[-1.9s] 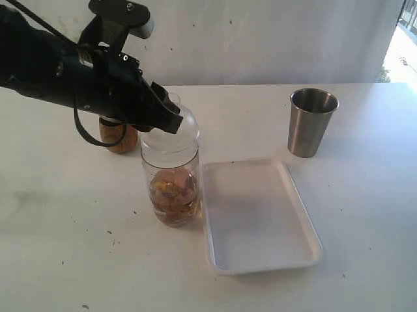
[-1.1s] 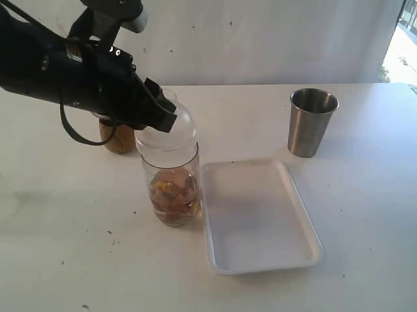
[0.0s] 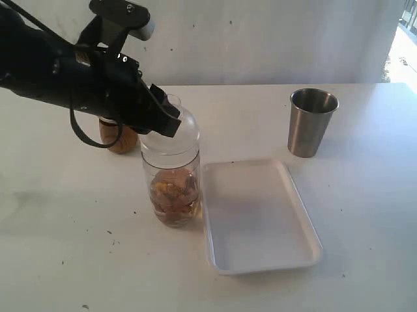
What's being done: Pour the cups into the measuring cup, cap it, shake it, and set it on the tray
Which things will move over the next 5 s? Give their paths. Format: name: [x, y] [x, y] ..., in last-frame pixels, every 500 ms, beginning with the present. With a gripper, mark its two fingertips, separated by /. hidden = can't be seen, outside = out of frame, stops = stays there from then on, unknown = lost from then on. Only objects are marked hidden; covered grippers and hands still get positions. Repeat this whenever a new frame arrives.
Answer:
clear domed shaker lid: [169, 126] [170, 125] [171, 125] [169, 133] [169, 135] [169, 136] stops
robot's left gripper: [157, 105]/[180, 119] [158, 102]/[181, 117] [157, 102]/[180, 116] [158, 110]/[180, 125] [162, 114]/[184, 128] [159, 116]/[181, 130] [155, 115]/[184, 134] [149, 84]/[180, 103] [171, 94]/[171, 94] [180, 111]/[180, 112] [176, 121]/[176, 121]

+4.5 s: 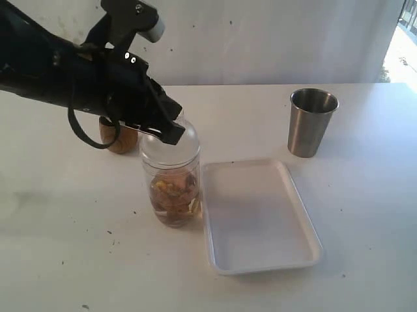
translucent plastic container: [3, 195] [3, 195] [3, 195] [3, 195] [3, 195] [3, 195] [3, 195] [43, 178] [63, 160] [85, 180] [83, 177]
robot's left gripper: [180, 111]/[180, 112] [176, 121]/[176, 121] [164, 88]/[184, 103] [31, 60]/[80, 84] outside outside outside outside [38, 148]/[41, 148] [56, 163]/[59, 163] [43, 156]/[83, 158]

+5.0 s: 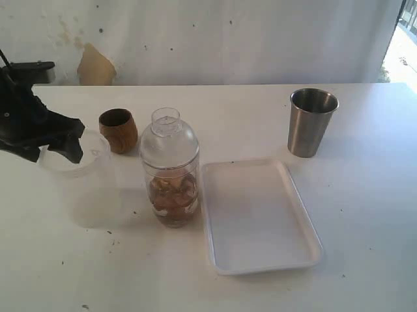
robot's left gripper: [43, 156]/[83, 158] [45, 61]/[86, 63] [112, 153]/[153, 175] [126, 199]/[178, 228] [126, 209]/[176, 237] [146, 196]/[195, 226] [126, 105]/[130, 107] outside outside outside outside

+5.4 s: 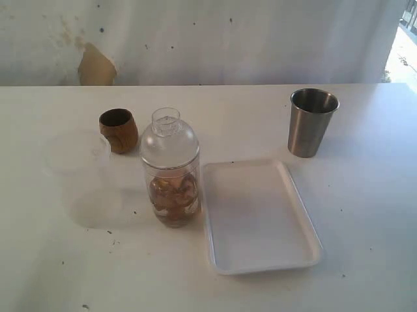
robot's right gripper: outside outside outside outside outside outside [309, 116]/[367, 82] [273, 172]/[330, 134] [231, 178]/[274, 146] [189, 195]/[223, 155] [160, 191]/[192, 152]

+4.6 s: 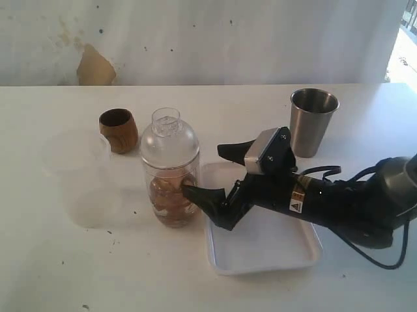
clear domed shaker lid: [169, 139] [163, 136] [162, 135] [162, 135] [157, 135] [156, 131] [160, 124] [159, 80] [164, 69] [167, 61] [169, 51]
clear measuring cup with amber contents: [173, 186] [167, 185] [166, 183] [166, 183] [162, 180] [162, 177] [164, 173] [168, 139] [174, 133] [177, 129] [178, 123]
robot's right gripper: [183, 191]/[217, 153] [158, 191]/[191, 153] [140, 192]/[173, 156] [137, 186]/[170, 155] [126, 196]/[162, 164] [132, 186]/[163, 158] [133, 182]/[164, 156] [137, 132]/[176, 108] [149, 126]/[192, 104] [155, 106]/[202, 88] [149, 106]/[197, 86]

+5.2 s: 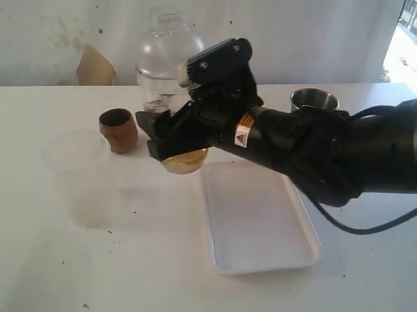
clear domed shaker lid: [170, 47] [156, 67] [130, 91] [131, 88] [124, 92] [116, 96] [116, 104] [119, 114] [109, 103] [100, 87] [104, 73]
clear measuring cup with amber contents: [178, 121] [172, 134] [161, 146] [171, 133] [171, 127] [171, 120] [174, 119] [176, 120] [169, 109] [162, 99] [166, 100]
robot's right gripper: [143, 112]/[191, 90] [139, 127]/[185, 100] [126, 154]/[163, 119] [142, 145]/[171, 109] [151, 153]/[170, 112] [150, 144]/[163, 99] [154, 140]/[163, 94] [161, 144]/[161, 97] [152, 132]/[151, 83] [142, 121]/[150, 71] [146, 123]/[157, 77]

